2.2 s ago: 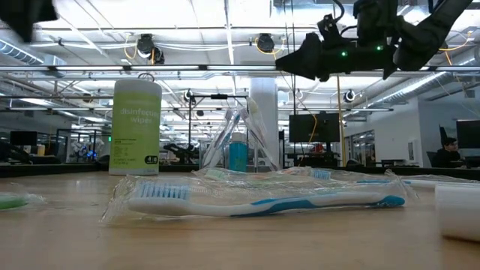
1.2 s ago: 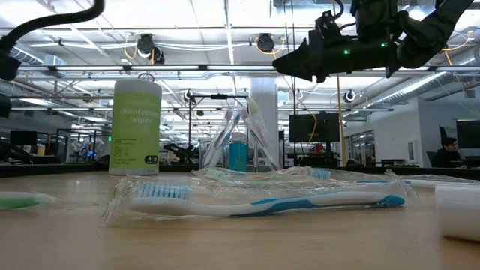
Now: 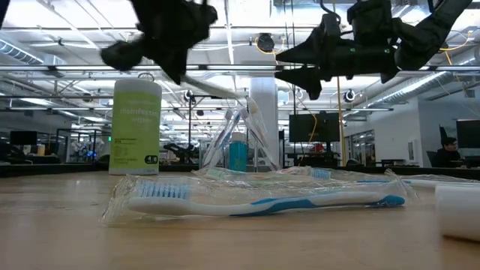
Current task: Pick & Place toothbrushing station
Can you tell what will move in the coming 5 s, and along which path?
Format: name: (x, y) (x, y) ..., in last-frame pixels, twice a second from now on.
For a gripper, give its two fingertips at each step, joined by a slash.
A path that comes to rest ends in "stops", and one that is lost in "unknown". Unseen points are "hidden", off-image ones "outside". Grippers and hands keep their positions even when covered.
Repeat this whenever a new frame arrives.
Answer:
wrapped green toothbrush: (210, 88) (266, 87) (279, 80) (281, 74) (284, 71) (286, 73) (291, 87) (290, 93) (287, 92) (288, 84) (285, 57)
robot's left gripper: (180, 80)/(177, 82) (241, 88)/(238, 90) (264, 83)/(261, 85) (261, 86)/(259, 88) (270, 77)/(268, 79) (273, 74)/(271, 75) (272, 70)/(270, 73) (271, 57)/(268, 63) (232, 45)/(230, 49) (206, 54)/(205, 51) (248, 53)/(249, 48)
robot's right gripper: (276, 59)/(276, 75) (278, 75)/(279, 92) (269, 82)/(270, 100) (269, 79)/(271, 98) (269, 68)/(268, 89) (270, 69)/(269, 85) (271, 81)/(271, 83) (271, 86)/(271, 87) (273, 86)/(273, 87) (273, 76)/(273, 77) (271, 47)/(271, 49)

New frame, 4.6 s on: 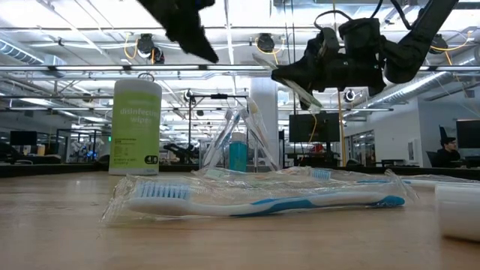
wrapped green toothbrush: (288, 82) (284, 50) (275, 52) (275, 55) (275, 56) (275, 57) (281, 55) (283, 50) (268, 49) (253, 54) (237, 67)
robot's left gripper: (214, 61)/(212, 58) (250, 55)/(252, 50) (256, 49)/(258, 45) (256, 48)/(257, 44) (256, 54)/(256, 49) (255, 60)/(255, 57) (253, 65)/(254, 62) (254, 44)/(255, 40) (255, 33)/(255, 28) (255, 31)/(255, 26) (255, 46)/(255, 45)
robot's right gripper: (273, 73)/(273, 75) (271, 42)/(270, 44) (261, 46)/(261, 47) (261, 49)/(261, 50) (261, 49)/(261, 50) (262, 52)/(262, 54) (265, 48)/(265, 49) (272, 52)/(272, 53) (252, 42)/(252, 43) (248, 40)/(248, 41) (250, 51)/(249, 54)

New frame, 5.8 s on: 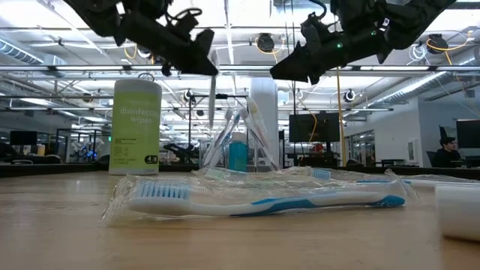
wrapped green toothbrush: (213, 89) (214, 117) (216, 133) (218, 132) stops
robot's left gripper: (218, 72)/(218, 72) (223, 101)/(223, 101) (221, 116)/(223, 116) (215, 115)/(223, 114) (205, 79)/(211, 75) (208, 70)/(212, 65) (208, 70)/(212, 65) (211, 65)/(215, 60) (212, 62)/(216, 57) stops
robot's right gripper: (271, 71)/(274, 76) (271, 72)/(274, 76) (272, 72)/(274, 77) (272, 73)/(274, 78) (275, 82)/(277, 87) (292, 110)/(292, 112) (312, 146)/(307, 141) (306, 161)/(301, 155) (304, 165)/(301, 161) (310, 180)/(306, 177) (325, 174)/(322, 173)

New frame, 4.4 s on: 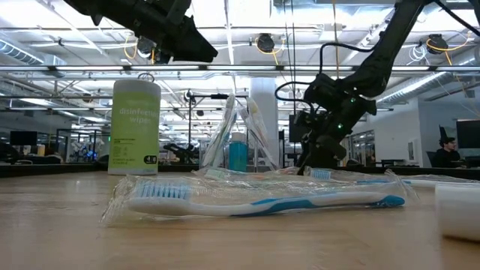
wrapped orange toothbrush: (283, 173) (283, 173) (287, 173) (275, 157) (245, 113) (242, 109) (242, 109) (244, 111) (252, 87) (256, 58) (256, 51)
robot's left gripper: (214, 59)/(218, 54) (213, 60)/(217, 55) (213, 60)/(217, 54) (216, 58)/(220, 49) (234, 95)/(237, 83) (237, 121)/(241, 109) (238, 119)/(238, 118) (239, 121)/(239, 120) (247, 107)/(248, 107) (258, 60)/(258, 59) (261, 59)/(261, 58)
robot's right gripper: (306, 180)/(302, 176) (322, 176)/(318, 175) (328, 173)/(325, 172) (315, 151)/(312, 148) (283, 113)/(281, 109) (279, 108)/(277, 103) (280, 108)/(276, 103) (285, 111)/(283, 100) (301, 71)/(303, 68) (307, 29)/(307, 40) (264, 38)/(266, 50)

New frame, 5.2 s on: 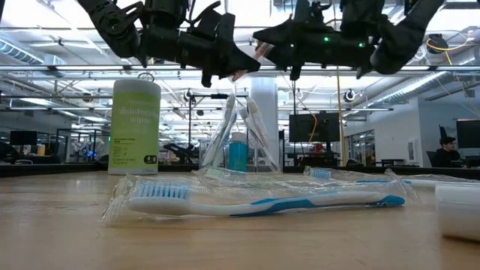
wrapped orange toothbrush: (256, 55) (257, 56) (258, 61) (269, 78) (280, 104) (280, 126) (280, 132) stops
robot's left gripper: (259, 65)/(260, 64) (257, 67)/(258, 67) (256, 69)/(259, 66) (252, 83)/(258, 77) (252, 83)/(258, 77) (251, 87)/(257, 82) (251, 88)/(257, 83) (251, 88)/(257, 82) (249, 104)/(253, 98) (237, 130)/(236, 126) (235, 153)/(232, 154)
robot's right gripper: (255, 37)/(257, 50) (257, 39)/(257, 43) (255, 46)/(255, 46) (267, 62)/(267, 62) (272, 98)/(272, 98) (273, 113)/(273, 114) (273, 119)/(274, 120) (272, 120)/(276, 121) (288, 112)/(294, 113) (302, 109)/(307, 112) (302, 109)/(307, 112)

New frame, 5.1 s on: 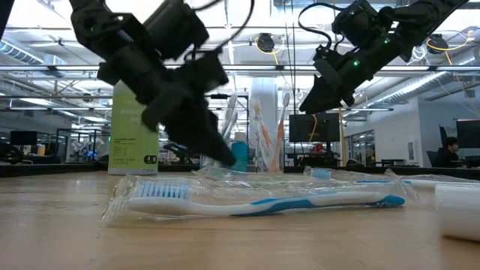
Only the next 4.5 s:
wrapped green toothbrush: (261, 178) (269, 160) (277, 142) (287, 128) (298, 114) (299, 115) (296, 117) (295, 110) (289, 75) (282, 36)
robot's left gripper: (236, 158)/(232, 160) (232, 179)/(227, 185) (246, 162)/(246, 162) (261, 114)/(260, 115) (266, 101)/(266, 102) (269, 92)/(269, 93) (266, 89)/(265, 95) (247, 60)/(247, 62) (204, 40)/(204, 40) (223, 35)/(223, 34)
robot's right gripper: (302, 109)/(308, 112) (300, 104)/(303, 109) (286, 90)/(283, 100) (276, 100)/(274, 114) (277, 104)/(274, 117) (276, 108)/(275, 113) (273, 112)/(273, 113) (279, 115)/(278, 116) (274, 74)/(273, 75) (255, 23)/(254, 24)

